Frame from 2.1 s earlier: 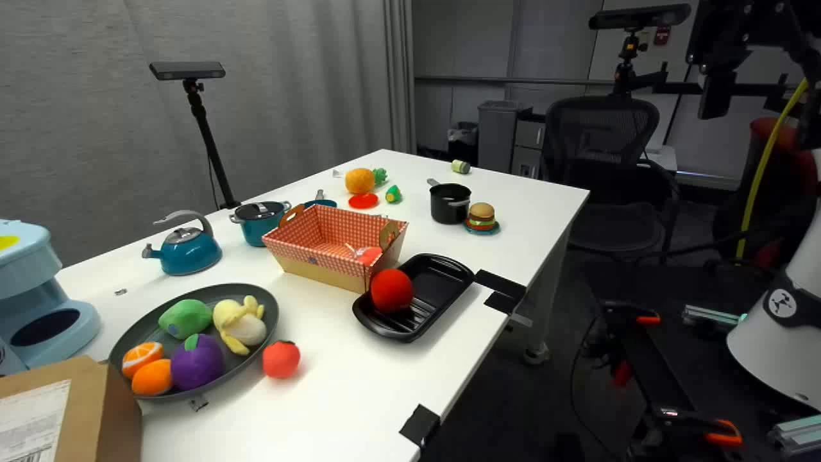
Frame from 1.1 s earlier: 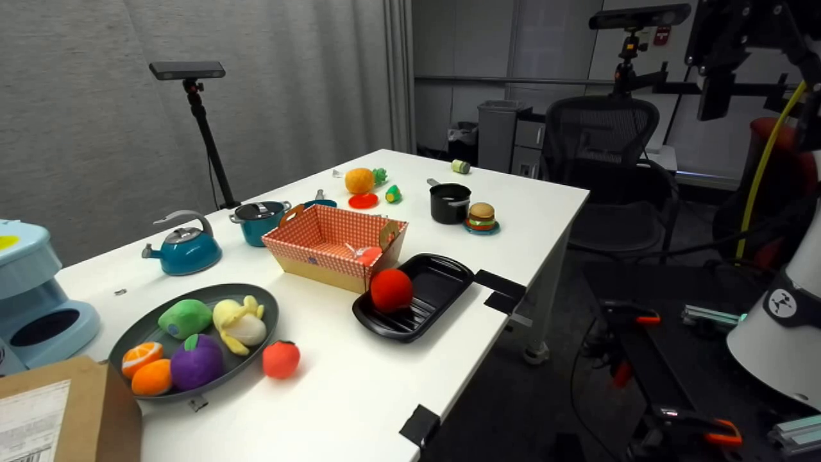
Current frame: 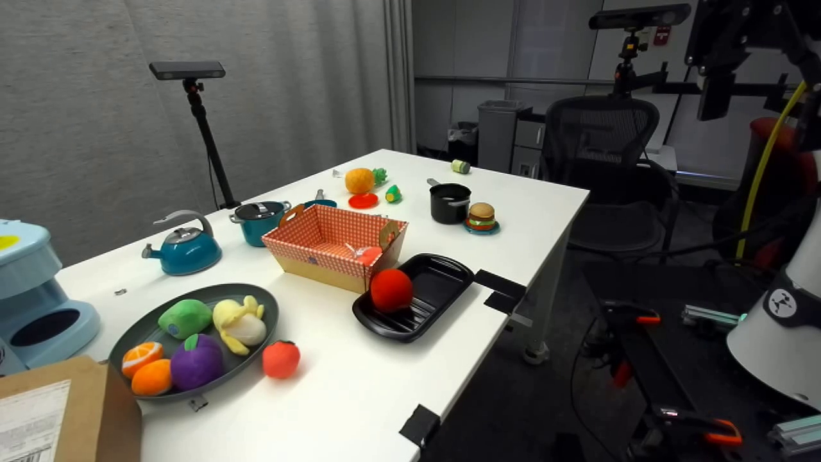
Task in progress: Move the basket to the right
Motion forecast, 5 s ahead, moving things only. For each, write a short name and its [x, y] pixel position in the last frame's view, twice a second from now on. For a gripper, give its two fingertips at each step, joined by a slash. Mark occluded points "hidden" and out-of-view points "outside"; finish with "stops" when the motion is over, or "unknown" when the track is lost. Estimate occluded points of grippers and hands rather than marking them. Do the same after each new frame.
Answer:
gripper: [711, 116]/[798, 145] [711, 116]/[798, 145] [711, 116]/[798, 145] [708, 115]/[794, 146] [637, 93]/[681, 118] [547, 78]/[561, 92] [463, 94]/[462, 109] [404, 102]/[396, 120] [375, 128]/[366, 148] [356, 156]/[347, 178] [354, 181]/[345, 204]

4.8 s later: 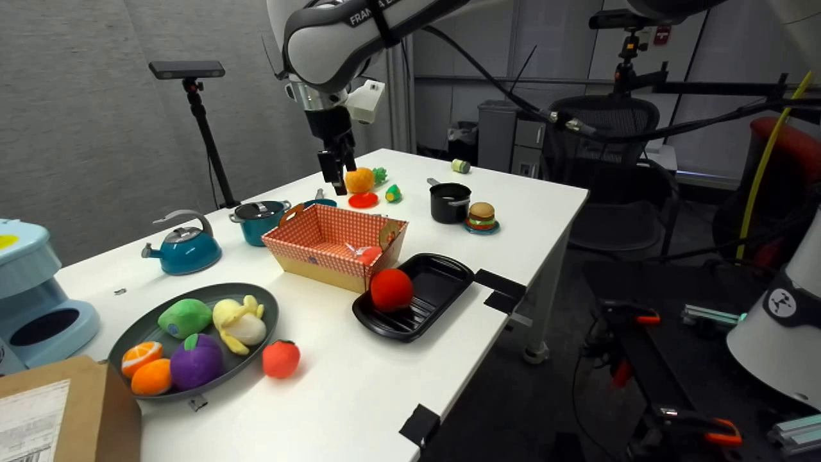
gripper: [353, 169]/[344, 192] [355, 197]/[348, 220] [361, 212]/[354, 236] [365, 214]/[358, 239] [381, 233]/[374, 259] [391, 240]/[387, 253] [386, 204]/[386, 205] [403, 195]/[403, 196] [391, 200]/[391, 200] [391, 212]/[391, 212] [399, 228]/[399, 229]

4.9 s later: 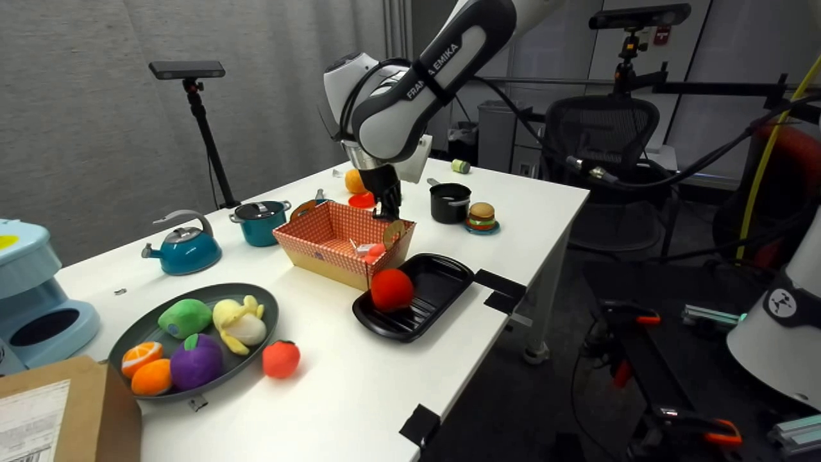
red checkered basket: [344, 243] [354, 236] [362, 231] [383, 221] [416, 222] [417, 222] [418, 222] stops
red and white plush toy: [372, 253] [382, 246] [389, 241] [407, 232] [432, 231] stops
gripper: [397, 226]/[397, 227] [408, 222]/[408, 222] [415, 220]/[415, 221] [432, 222]/[432, 223] [453, 222]/[453, 223] [449, 223]/[449, 224] [428, 224]/[428, 224] [434, 224]/[434, 224] [441, 225]/[440, 225] [446, 227]/[446, 227] [438, 206]/[438, 206]

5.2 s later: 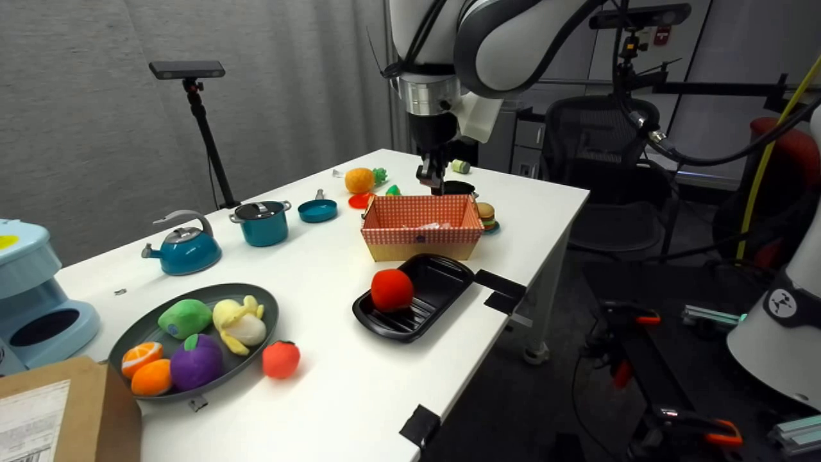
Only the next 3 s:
gripper: [437, 192]/[437, 193] [449, 180]/[449, 180] [470, 186]/[470, 186] [502, 191]/[502, 192] [522, 178]/[522, 179] [537, 169]/[535, 181] [545, 155]/[541, 181]

